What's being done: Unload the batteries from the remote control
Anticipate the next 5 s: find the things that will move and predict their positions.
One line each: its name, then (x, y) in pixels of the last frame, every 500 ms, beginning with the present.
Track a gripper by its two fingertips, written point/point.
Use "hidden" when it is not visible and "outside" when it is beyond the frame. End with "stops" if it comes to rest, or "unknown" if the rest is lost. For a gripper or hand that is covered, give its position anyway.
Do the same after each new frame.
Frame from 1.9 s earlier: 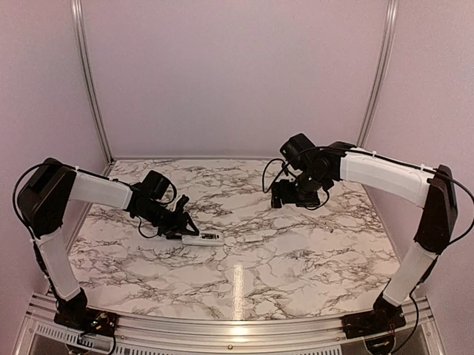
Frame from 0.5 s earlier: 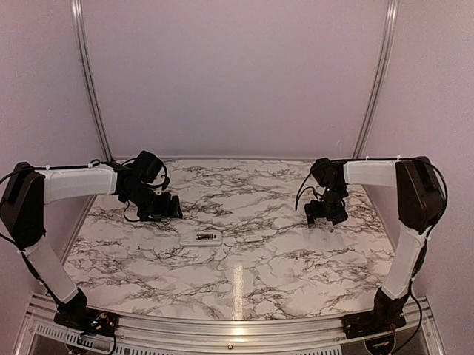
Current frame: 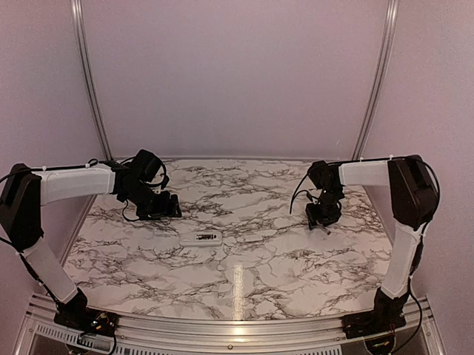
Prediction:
clear-handled screwdriver: (320, 226) (317, 226) (312, 226) (296, 213) (269, 189) (250, 183) (241, 184) (240, 184) (240, 184) (238, 176) (230, 144)
robot's left gripper: (160, 218)/(180, 215) (161, 214)/(181, 211) (165, 211)/(184, 209) (177, 204)/(192, 200) (195, 184)/(203, 178) (211, 169)/(215, 162) (229, 164)/(232, 159) (232, 162)/(236, 157) (235, 161)/(236, 160) (234, 157)/(234, 156) (219, 117)/(219, 116)
robot's right gripper: (311, 228)/(324, 225) (313, 226)/(317, 226) (311, 226)/(314, 226) (291, 213)/(293, 213) (264, 180)/(266, 180) (245, 176)/(247, 176) (237, 178)/(238, 179) (238, 178)/(239, 178) (237, 180)/(238, 180) (230, 169)/(241, 174) (234, 141)/(242, 158)

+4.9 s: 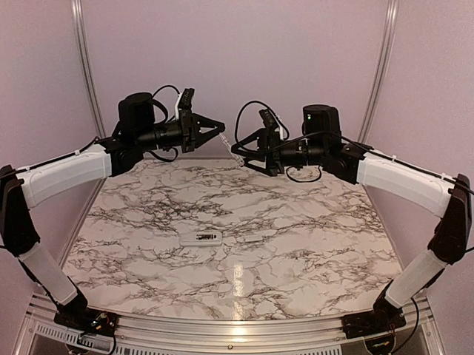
clear-handled screwdriver: (231, 148) (225, 131) (220, 118) (219, 115) (220, 114) (219, 111) (219, 109) (218, 113) (225, 123) (237, 136) (250, 150)
robot's left gripper: (223, 128)/(223, 128) (212, 105)/(212, 104) (202, 98)/(202, 98) (200, 94)/(200, 94) (202, 96)/(201, 95) (202, 94)/(202, 93) (201, 92)/(201, 92) (203, 103)/(205, 96) (178, 111)/(186, 112) (172, 158)/(186, 173) (182, 185)/(195, 204)
robot's right gripper: (232, 149)/(242, 163) (241, 115)/(240, 140) (240, 104)/(233, 131) (228, 97)/(221, 118) (222, 100)/(217, 114) (219, 104)/(216, 112) (217, 105)/(215, 108) (215, 107)/(214, 110) (230, 114)/(230, 117) (235, 128)/(235, 130) (250, 132)/(252, 134)

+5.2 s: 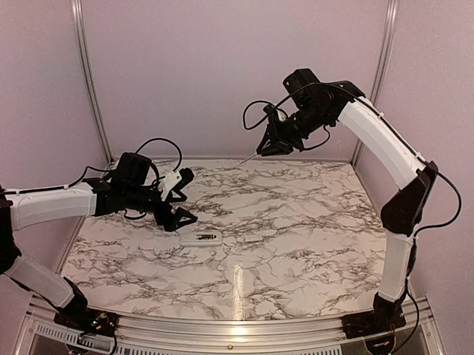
white remote control: (201, 238) (201, 238) (201, 238) (201, 238) (201, 238) (202, 239) (209, 230) (219, 219) stops
clear-handled screwdriver: (256, 155) (255, 166) (254, 177) (254, 186) (253, 186) (255, 191) (250, 196) (246, 197) (245, 200) stops
black battery: (207, 236) (207, 236) (207, 236) (207, 236) (207, 236) (208, 236) (214, 227) (224, 214) stops
robot's left gripper: (186, 199)/(196, 220) (193, 213)/(195, 237) (196, 217)/(196, 240) (186, 229)/(187, 251) (186, 233)/(186, 252) (187, 234)/(187, 248) (192, 226)/(193, 240) (201, 215)/(204, 230) stops
robot's right gripper: (258, 153)/(261, 154) (262, 168)/(264, 168) (259, 174)/(261, 174) (255, 184)/(258, 184) (255, 184)/(258, 185) (256, 189)/(258, 189) (252, 194)/(254, 194) (247, 195)/(250, 195) (244, 201)/(247, 201) stops

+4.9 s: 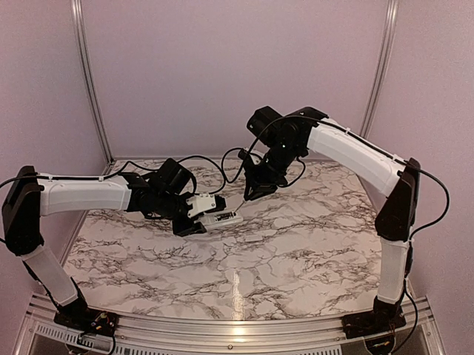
clear-handled screwdriver: (245, 200) (244, 203) (247, 210) (243, 206) (241, 205) (241, 208) (240, 210) stops
black battery: (225, 215) (226, 214) (227, 212) (224, 217) (226, 218) (226, 220) (225, 222) (224, 222) stops
robot's right gripper: (246, 199)/(249, 199) (245, 202)/(248, 202) (247, 209)/(250, 208) (243, 206)/(246, 205) (242, 204)/(244, 203) (243, 208)/(245, 208) (241, 210)/(244, 209) stops

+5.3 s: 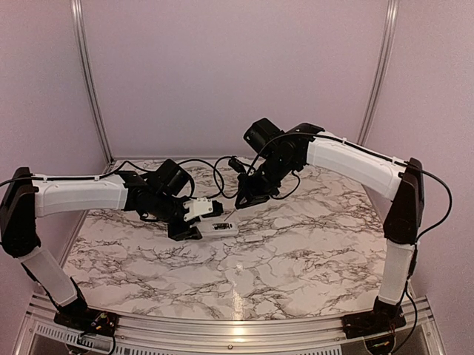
white remote control: (217, 229) (217, 228) (218, 226) (218, 224) (219, 223) stops
clear-handled screwdriver: (237, 209) (236, 209) (237, 208) (238, 208) (238, 208) (238, 207) (239, 204) (242, 196) (246, 194) (247, 207) (245, 210)
black battery: (222, 226) (223, 223) (223, 222) (222, 220) (223, 218) stops
robot's left gripper: (199, 222)/(201, 238) (199, 221)/(201, 236) (199, 220)/(202, 235) (199, 220)/(202, 235) (200, 218)/(204, 233) (200, 215)/(205, 230) (201, 212)/(207, 226) stops
robot's right gripper: (237, 207)/(239, 207) (236, 207)/(238, 207) (237, 207)/(240, 207) (239, 207)/(242, 207) (239, 207)/(242, 207) (238, 205)/(241, 205) (238, 206)/(240, 206) (239, 180)/(242, 181) (248, 197)/(251, 198) (248, 206)/(251, 206) (245, 208)/(248, 209)

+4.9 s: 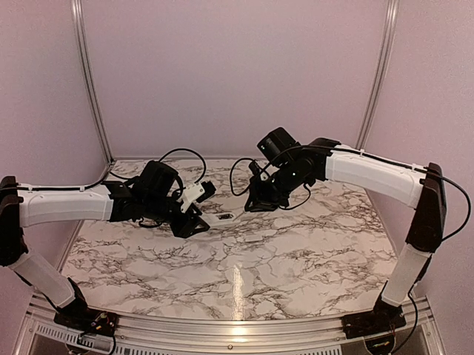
white remote control: (220, 220) (220, 220) (221, 220) (223, 217) (225, 218) (231, 228) (221, 218) (224, 214) (211, 222) (208, 213) (207, 210)
clear-handled screwdriver: (245, 211) (244, 209) (243, 206) (240, 197) (238, 187) (248, 194) (253, 194) (252, 191) (246, 190) (238, 196) (233, 195)
black battery: (225, 216) (225, 215) (227, 215) (225, 209) (231, 212) (239, 220) hidden hidden (216, 209) hidden hidden
robot's left gripper: (201, 215)/(209, 228) (201, 215)/(208, 228) (202, 215)/(209, 228) (204, 212)/(212, 225) (205, 214)/(213, 225) (213, 227)/(221, 233) (203, 225)/(208, 215) (209, 215)/(213, 206) (188, 224)/(199, 230) (188, 212)/(198, 224) (188, 208)/(197, 223)
robot's right gripper: (246, 209)/(249, 210) (245, 207)/(248, 207) (244, 205)/(246, 205) (242, 202)/(245, 203) (237, 186)/(240, 186) (248, 192)/(251, 193) (254, 193)/(257, 193) (253, 187)/(256, 188) (248, 186)/(251, 187) (238, 198)/(241, 199) (232, 192)/(235, 193)

